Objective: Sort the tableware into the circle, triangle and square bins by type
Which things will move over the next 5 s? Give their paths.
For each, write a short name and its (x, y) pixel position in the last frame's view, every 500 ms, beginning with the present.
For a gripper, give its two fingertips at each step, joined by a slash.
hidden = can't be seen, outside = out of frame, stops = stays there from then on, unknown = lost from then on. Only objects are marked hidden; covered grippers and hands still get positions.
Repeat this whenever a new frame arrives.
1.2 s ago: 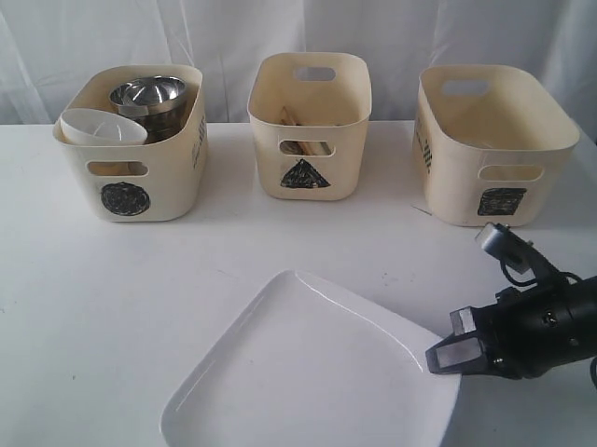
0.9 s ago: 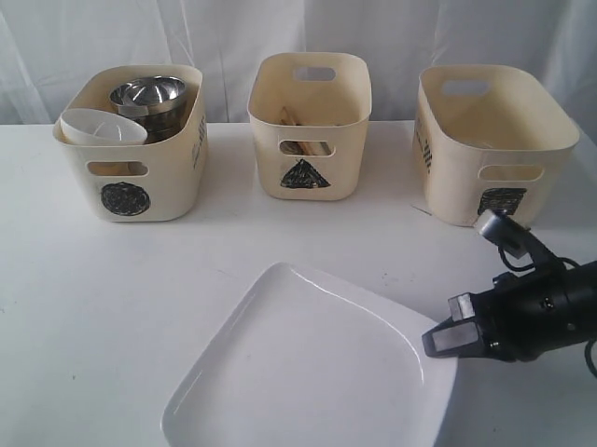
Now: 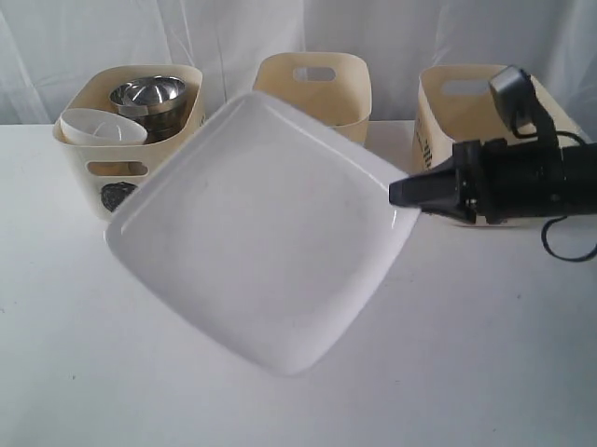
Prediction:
white square plate: (263, 231) (311, 98) (418, 20) (521, 15) (557, 50) (539, 92) (525, 115) (523, 120) stops
cream bin with square label: (493, 144) (493, 144) (493, 144) (493, 144) (494, 147) (501, 154) (507, 159) stops
robot's right gripper: (391, 197)/(393, 199) (413, 76)/(415, 79) (538, 40)/(540, 43) outside outside outside outside outside outside outside outside

